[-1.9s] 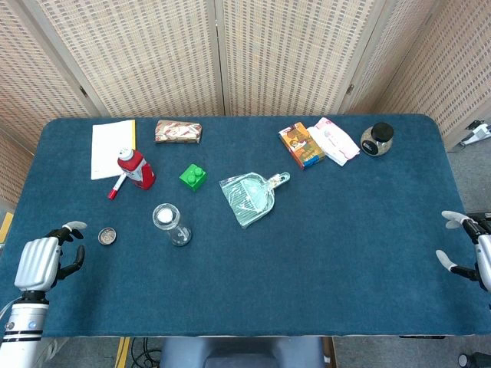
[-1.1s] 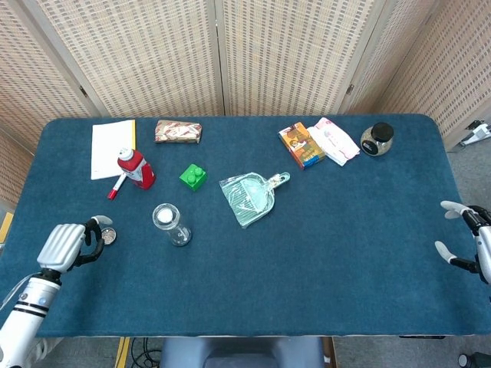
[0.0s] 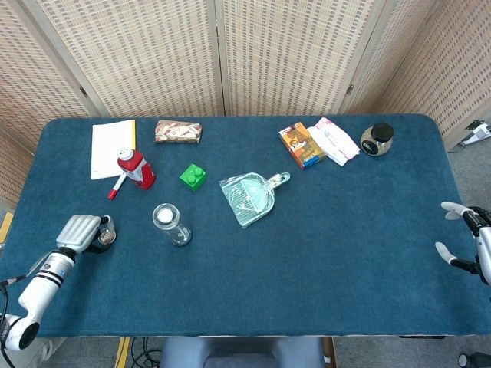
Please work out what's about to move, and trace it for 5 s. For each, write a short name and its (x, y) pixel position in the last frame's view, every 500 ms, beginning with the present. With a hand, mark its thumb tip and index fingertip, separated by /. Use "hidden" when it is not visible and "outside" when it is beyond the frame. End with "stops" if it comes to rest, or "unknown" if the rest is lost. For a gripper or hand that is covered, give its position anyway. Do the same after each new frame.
small round metal strainer: (107, 236) (107, 236) (107, 236) (107, 237) (99, 228) (100, 220) (118, 216) (140, 211) (153, 208) (159, 210) (162, 212)
left hand: (109, 245)/(113, 234) (107, 242)/(110, 232) (109, 240)/(110, 232) (109, 240)/(109, 233) (99, 229)/(99, 223) (98, 220)/(97, 215) (116, 215)/(115, 210) (139, 210)/(138, 205) (152, 207)/(151, 202) (157, 209)/(156, 205) (160, 210)/(159, 206)

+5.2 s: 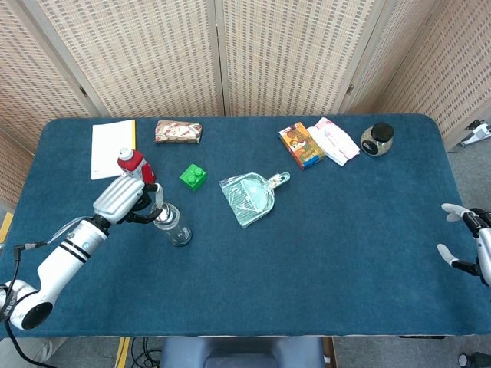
left hand: (160, 210)/(160, 206) (160, 212)/(159, 209) (157, 212)/(157, 208) (156, 212)/(155, 208) (155, 213)/(157, 203) (155, 216)/(167, 183) (149, 210)/(158, 177) (134, 202)/(140, 180) (123, 202)/(131, 188) (127, 204)/(139, 195) (139, 211)/(155, 203)
right hand: (438, 245)/(442, 205) (439, 245)/(443, 205) (438, 245)/(442, 205) (437, 244)/(441, 205) (437, 244)/(442, 205) (439, 243)/(444, 204) (444, 240)/(450, 200) (453, 233)/(461, 193) (459, 229)/(469, 190) stops

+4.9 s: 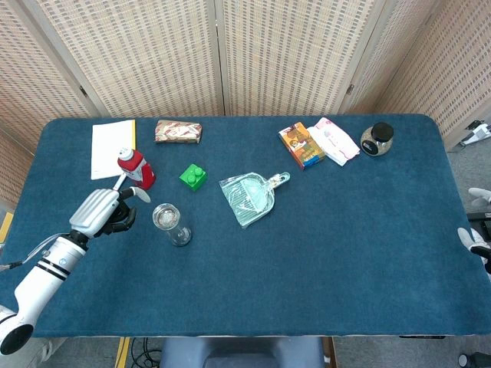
left hand: (134, 209)/(150, 202) (156, 222)/(175, 210) (155, 222)/(174, 211) (150, 223)/(168, 212) (150, 227)/(168, 216) (155, 229)/(173, 219) (157, 230)/(174, 220) (158, 231)/(175, 221) (156, 231)/(173, 221) stops
right hand: (459, 229)/(469, 190) (462, 231)/(472, 192) (462, 232)/(472, 193) (462, 232)/(471, 193) (461, 233)/(471, 194) (463, 235)/(473, 196) (464, 235)/(475, 197) stops

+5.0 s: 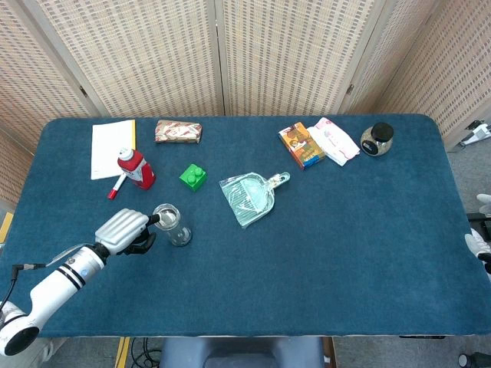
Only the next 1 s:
left hand: (154, 234)/(170, 223) (137, 216)/(155, 202) (98, 213)/(110, 192)
right hand: (466, 235)/(477, 196) (466, 235)/(476, 197) (459, 239)/(466, 201)

